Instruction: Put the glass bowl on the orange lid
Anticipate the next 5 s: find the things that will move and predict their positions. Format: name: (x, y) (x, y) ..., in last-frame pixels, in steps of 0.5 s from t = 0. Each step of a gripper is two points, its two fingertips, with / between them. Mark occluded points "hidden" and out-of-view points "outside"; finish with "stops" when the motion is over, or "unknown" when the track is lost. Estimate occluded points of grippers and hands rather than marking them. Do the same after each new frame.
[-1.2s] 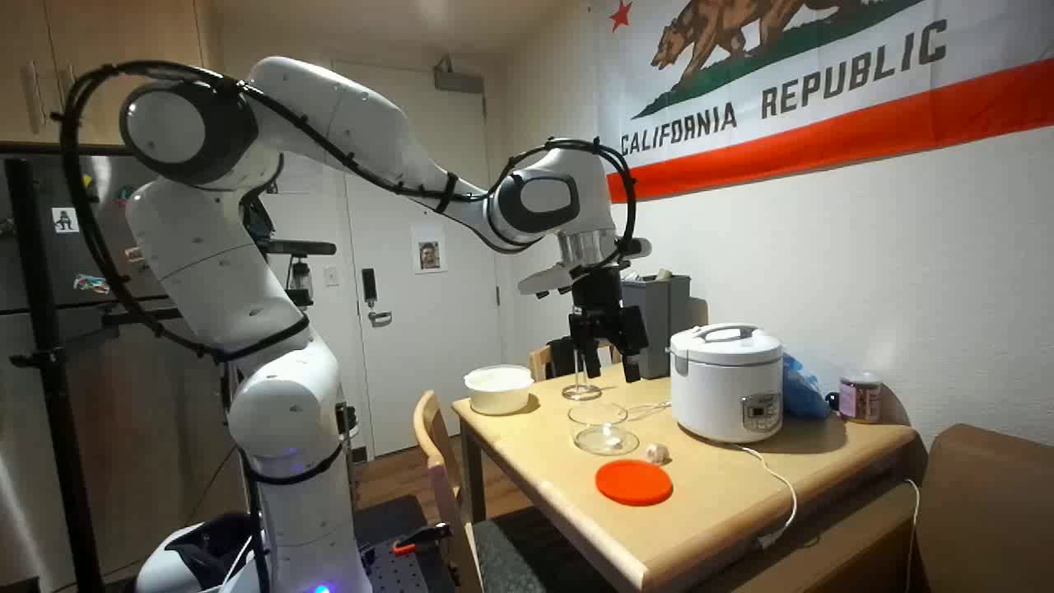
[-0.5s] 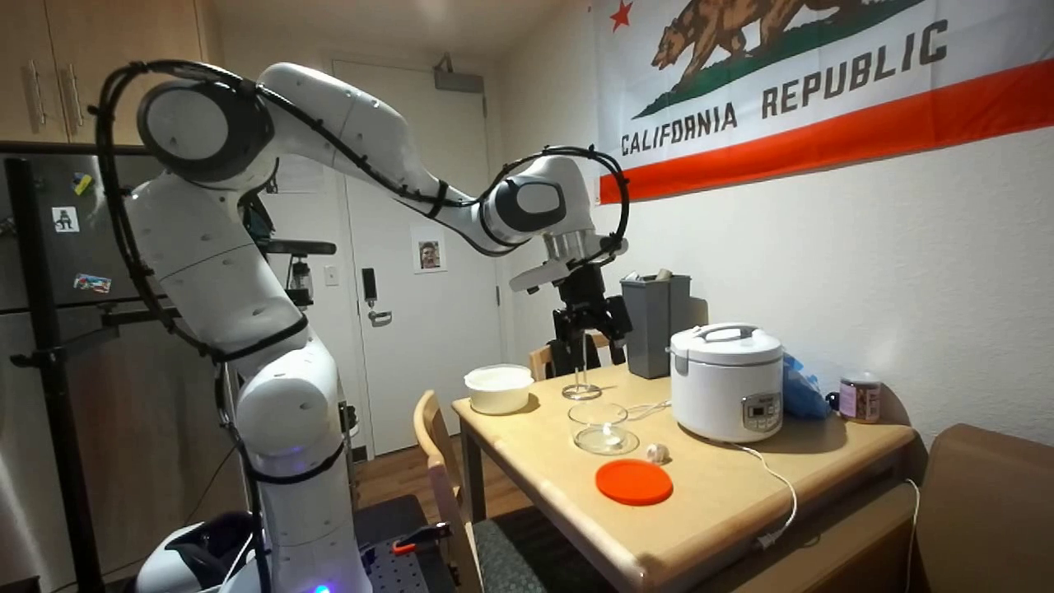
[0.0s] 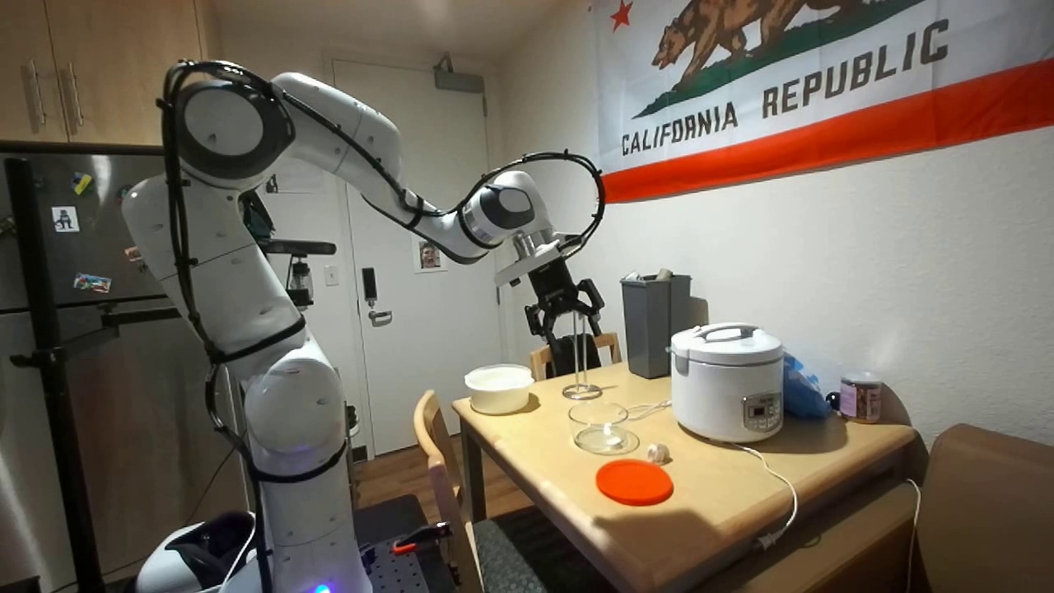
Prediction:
gripper: (597, 336)/(558, 351) (594, 335)/(555, 351) (573, 359)/(538, 360) (577, 362)/(543, 361) (569, 366)/(540, 359) (563, 368)/(544, 352) (564, 367)/(548, 352) (579, 388)/(573, 371) (595, 425)/(599, 407) (589, 436)/(595, 419) (592, 441)/(595, 430)

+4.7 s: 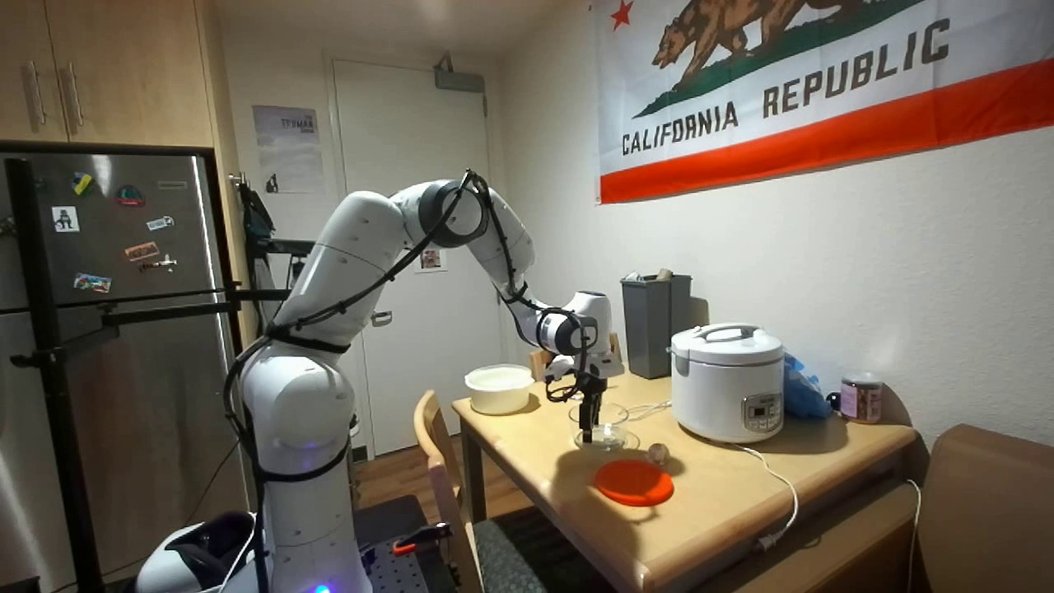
glass bowl: (599, 428) (603, 424) (606, 419) (606, 411) (606, 404) (610, 412) (612, 420) (610, 431) (618, 440) (624, 449) (626, 464)
white garlic clove: (613, 441) (617, 437) (621, 432) (621, 425) (621, 419) (625, 427) (626, 436) (623, 447) (630, 458) (635, 469) (637, 485)
gripper: (588, 442)/(594, 426) (597, 435)/(599, 428) (600, 428)/(601, 427) (601, 425)/(601, 423) (600, 410)/(600, 408) (602, 420)/(603, 419) (603, 428)/(604, 426) (597, 438)/(598, 436) (602, 448)/(603, 447) (606, 454)/(607, 452) (605, 469)/(607, 468)

